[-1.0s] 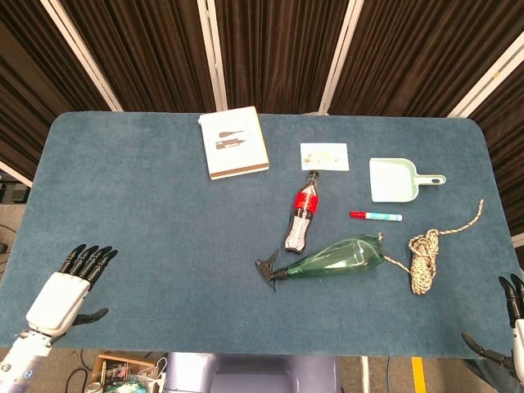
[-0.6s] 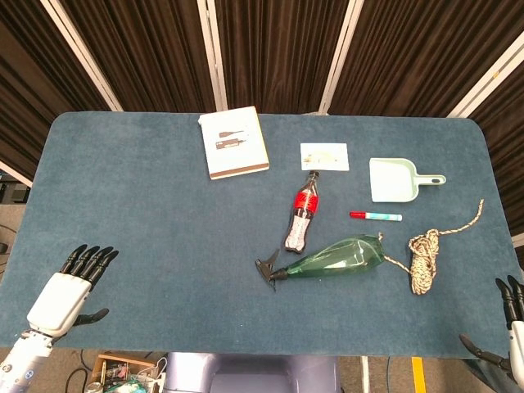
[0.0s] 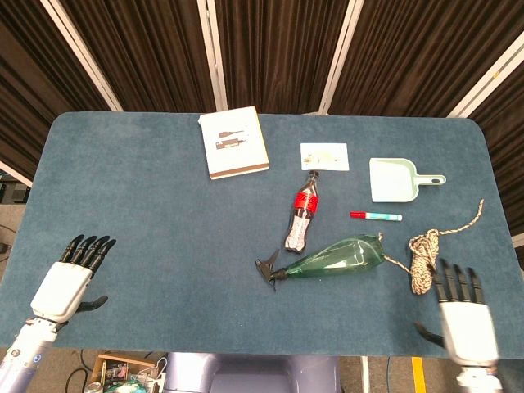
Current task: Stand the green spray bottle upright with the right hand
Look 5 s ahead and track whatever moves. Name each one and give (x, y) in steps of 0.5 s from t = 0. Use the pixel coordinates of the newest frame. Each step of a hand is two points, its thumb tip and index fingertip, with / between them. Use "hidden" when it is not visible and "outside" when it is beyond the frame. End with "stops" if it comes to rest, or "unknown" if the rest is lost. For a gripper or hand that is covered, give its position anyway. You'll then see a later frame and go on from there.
green spray bottle: (332, 260) (332, 260) (332, 260) (332, 260) (332, 260) (335, 261) (337, 258) (334, 244) (356, 228) (393, 239) (385, 267)
left robot hand: (107, 297)/(115, 240) (104, 287)/(110, 232) (95, 279)/(97, 223) (93, 278)/(94, 222) (93, 276)/(94, 220) (94, 276)/(96, 220) (95, 275)/(96, 220) (94, 277)/(95, 221) stops
right robot hand: (415, 324)/(431, 265) (348, 305)/(342, 268) (305, 291)/(293, 251) (301, 278)/(286, 240) (310, 271)/(295, 232) (324, 267)/(306, 228) (331, 265)/(311, 224) (327, 257)/(318, 215) (342, 241)/(353, 209) (374, 246)/(386, 219) (368, 274)/(378, 248)

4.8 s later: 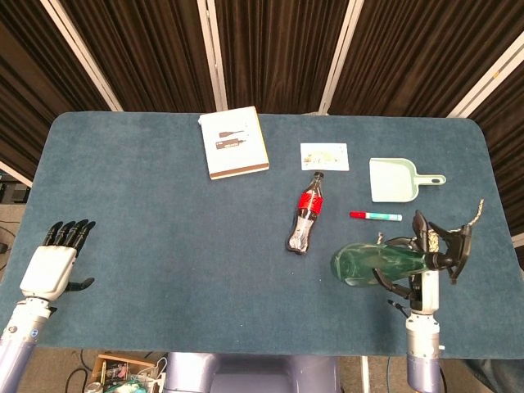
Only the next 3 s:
green spray bottle: (391, 263) (376, 274) (368, 278) (363, 279) (355, 279) (350, 280) (350, 280)
right robot hand: (374, 269)/(385, 242) (358, 282)/(368, 257) (352, 285)/(362, 261) (347, 288)/(364, 250) (344, 292)/(371, 243) (352, 296)/(385, 243) (396, 294)/(427, 242)

